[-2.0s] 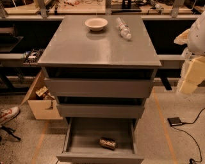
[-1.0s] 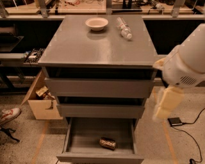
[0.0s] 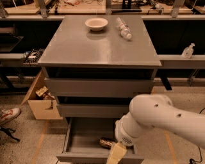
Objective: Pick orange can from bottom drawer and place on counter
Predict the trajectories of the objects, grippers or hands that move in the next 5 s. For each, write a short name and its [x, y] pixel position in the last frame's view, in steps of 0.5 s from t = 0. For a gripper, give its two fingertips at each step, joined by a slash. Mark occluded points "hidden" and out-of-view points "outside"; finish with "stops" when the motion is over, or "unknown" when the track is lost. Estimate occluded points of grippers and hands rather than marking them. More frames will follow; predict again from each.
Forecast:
robot gripper: [115, 124]/[108, 163] [115, 125]/[107, 163] [114, 127]/[106, 163] [113, 124]/[104, 155] [112, 121]/[101, 147] [111, 124]/[100, 147] [109, 127]/[98, 148] [108, 127]/[97, 147] [109, 127]/[97, 147] [109, 128]/[96, 147] [110, 129]/[97, 147]

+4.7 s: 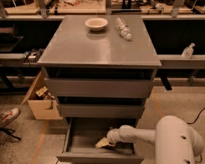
orange can: [108, 143] [108, 143] [108, 143] [108, 143] [108, 143] [109, 140] [111, 136] [112, 128] [111, 127] [111, 128] [114, 126]
robot gripper: [109, 129]/[96, 147] [111, 129]/[98, 147] [113, 130]/[100, 148] [114, 132]/[103, 148] [112, 136]/[104, 147] [112, 135]/[106, 145] [113, 132]/[108, 140] [115, 124]/[110, 133] [114, 123]/[109, 132] [114, 123]/[110, 133] [116, 121]/[113, 132]

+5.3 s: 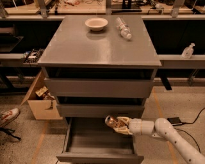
orange can: [115, 123] [115, 119] [116, 116] [120, 112] [124, 104] [126, 98] [128, 96] [134, 88] [138, 79] [135, 71] [132, 63]
robot gripper: [117, 118]/[114, 129] [116, 113]/[114, 125] [117, 111]/[115, 123] [121, 106]/[119, 118] [125, 97]/[123, 111] [127, 91]/[126, 106] [128, 89]/[127, 104] [134, 80]/[134, 96] [137, 70]/[138, 87] [133, 62]/[137, 79] [128, 54]/[136, 70]

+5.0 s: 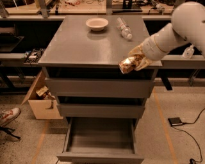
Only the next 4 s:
orange can: [132, 63] [124, 59] [120, 56] [117, 54] [115, 53] [115, 53] [117, 53] stops
robot gripper: [128, 54]/[136, 70] [121, 51]/[131, 65] [116, 49]/[127, 62] [112, 47]/[123, 60] [111, 46]/[121, 59] [109, 45]/[122, 60] [105, 44]/[128, 63] [104, 34]/[136, 60] [108, 20]/[142, 46]

